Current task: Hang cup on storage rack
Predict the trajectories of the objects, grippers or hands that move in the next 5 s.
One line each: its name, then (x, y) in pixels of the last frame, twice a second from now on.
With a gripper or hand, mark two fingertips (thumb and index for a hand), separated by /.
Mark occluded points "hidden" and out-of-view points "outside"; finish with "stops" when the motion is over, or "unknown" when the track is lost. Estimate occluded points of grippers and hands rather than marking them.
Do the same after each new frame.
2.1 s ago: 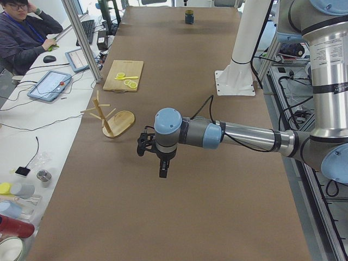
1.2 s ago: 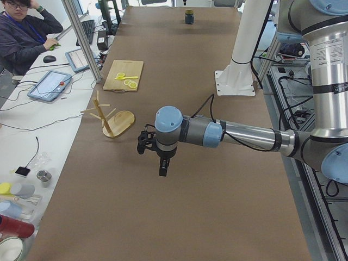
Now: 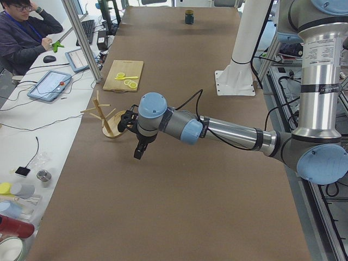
dark teal cup with yellow interior: (189, 17) (189, 17) (189, 17) (189, 17) (189, 17) (189, 17) (189, 17) (189, 17) (189, 17) (186, 16) (182, 16)
robot's right gripper: (181, 2)/outside (187, 7)/(187, 3) (190, 9)/(190, 5) (189, 9)/(189, 5) (189, 10)/(188, 6) (189, 11)/(188, 7) (188, 12)/(187, 8) (189, 13)/(188, 9) (188, 13)/(188, 12) (187, 13)/(187, 13) (182, 12)/(182, 12)

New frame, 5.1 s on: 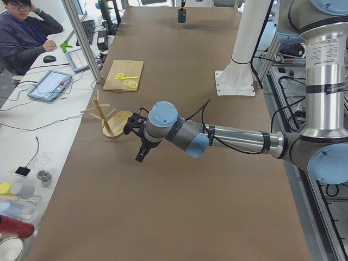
dark teal cup with yellow interior: (182, 16) (174, 24) (166, 32) (164, 46) (162, 63) (161, 75) (161, 80) (161, 83) (161, 83) (161, 83) hidden
hand on the left: (29, 10)/(27, 5) (29, 10)/(27, 5) (29, 11)/(28, 6) (29, 8)/(27, 4) (29, 4)/(27, 2) (29, 4)/(26, 3) (27, 9)/(25, 10) (25, 12)/(25, 15) (24, 12)/(24, 15) (24, 12)/(23, 15) (24, 11)/(22, 12)
robot's left gripper: (140, 158)/(150, 141) (141, 158)/(151, 141) (142, 159)/(151, 142) (141, 158)/(150, 142) (141, 159)/(150, 142) (141, 159)/(150, 143) (141, 160)/(150, 143) (141, 160)/(150, 143) (141, 160)/(150, 143) (138, 150)/(147, 134) (134, 124)/(145, 109)
robot's right gripper: (182, 12)/(182, 12) (176, 14)/(176, 14) (169, 26)/(169, 25) (167, 42)/(168, 41) (168, 59)/(169, 59) (165, 72)/(165, 72) (165, 77)/(165, 77) (165, 78)/(165, 77) (160, 77)/(167, 74) (156, 66)/(165, 62) (152, 49)/(159, 45)

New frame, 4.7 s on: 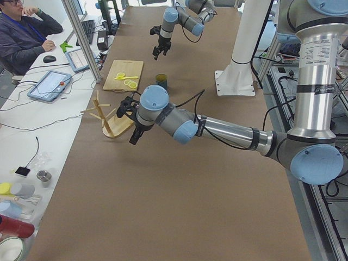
hand on the left: (23, 13)/(23, 15) (25, 11)/(22, 10) (26, 9)/(21, 6) (27, 8)/(21, 3) (28, 8)/(24, 4) (28, 8)/(24, 4) (28, 8)/(23, 4) (28, 7)/(22, 4) (26, 9)/(19, 5) (24, 11)/(17, 6) (28, 11)/(24, 9)
robot's left gripper: (134, 141)/(144, 125) (137, 118)/(147, 104) (144, 104)/(153, 92) (147, 96)/(157, 87) (148, 97)/(157, 90) (151, 95)/(158, 90) (153, 96)/(158, 91) (155, 95)/(160, 91) (157, 93)/(162, 90) stops
robot's right gripper: (156, 61)/(164, 56) (150, 44)/(156, 39) (151, 23)/(154, 18) (161, 7)/(162, 2) (170, 0)/outside stops

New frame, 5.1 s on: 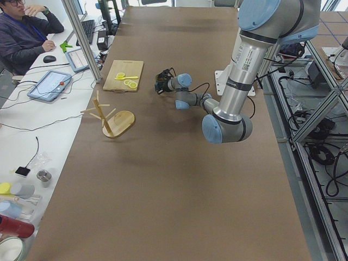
dark teal cup with yellow interior: (162, 83) (162, 83) (162, 83) (161, 83) (161, 83) (158, 77) (155, 70) (149, 65) (141, 62) (133, 59) (116, 69)
robot's left gripper: (157, 91)/(160, 89) (155, 93)/(158, 90) (155, 90)/(158, 88) (154, 90)/(157, 88) (155, 90)/(157, 89) (155, 87)/(155, 87) (155, 82)/(155, 81) (156, 75)/(156, 75) (154, 66)/(153, 66) (141, 63)/(140, 63) (125, 71)/(124, 70)

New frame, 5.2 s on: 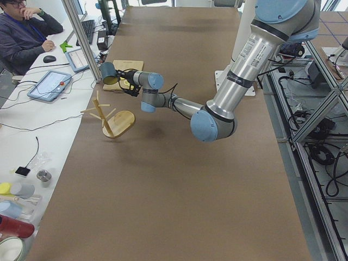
dark teal cup with yellow interior: (109, 73) (106, 77) (103, 81) (101, 83) (101, 85) (100, 88) (100, 90) (100, 92) (100, 92) stops
robot's left gripper: (118, 75)/(118, 74) (112, 80)/(111, 80) (111, 83)/(111, 82) (112, 86)/(111, 85) (110, 88)/(109, 87) (110, 93)/(109, 92) (110, 95)/(110, 94) (110, 96)/(110, 96) stops

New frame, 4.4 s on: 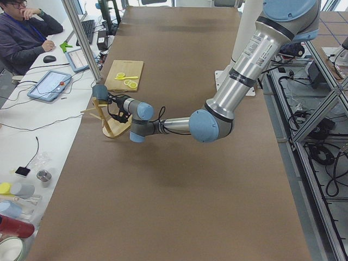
robot's left gripper: (111, 97)/(110, 97) (111, 98)/(110, 97) (117, 100)/(106, 95) (119, 100)/(108, 94) (124, 98)/(113, 91) (129, 96)/(118, 89) (139, 94)/(128, 85) (144, 102)/(137, 88) (138, 110)/(137, 92) (132, 123)/(141, 107) (117, 135)/(131, 123)

